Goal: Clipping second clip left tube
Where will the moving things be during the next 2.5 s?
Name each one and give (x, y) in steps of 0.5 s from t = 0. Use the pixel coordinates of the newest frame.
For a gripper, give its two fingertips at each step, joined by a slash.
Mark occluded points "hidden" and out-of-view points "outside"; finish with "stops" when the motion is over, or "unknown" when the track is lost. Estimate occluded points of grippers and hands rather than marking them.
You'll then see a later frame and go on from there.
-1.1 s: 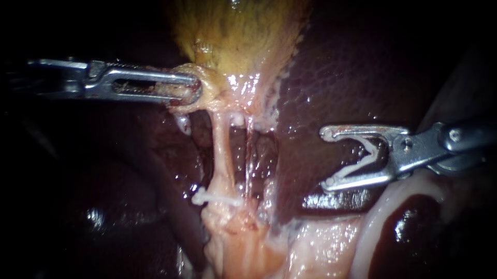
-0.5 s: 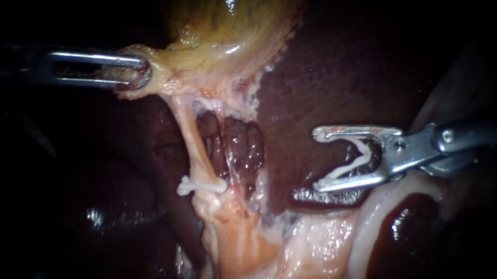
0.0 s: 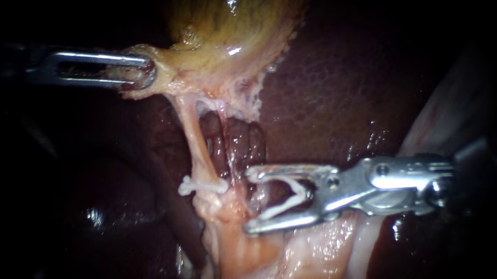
white surgical clip: (283, 196) (241, 179) (214, 178) (203, 196) (203, 201) (201, 199)
pink duct with white clip: (196, 148) (197, 149) (198, 150) (195, 157) stops
left gripper: (155, 70)/(152, 77) (159, 72)/(155, 79) (160, 73)/(157, 80) (161, 75)/(158, 81) stops
right gripper: (247, 174)/(245, 228) (215, 159)/(208, 208) (188, 159)/(182, 207) (171, 176)/(171, 229) (169, 186)/(171, 227) (168, 194)/(169, 211)

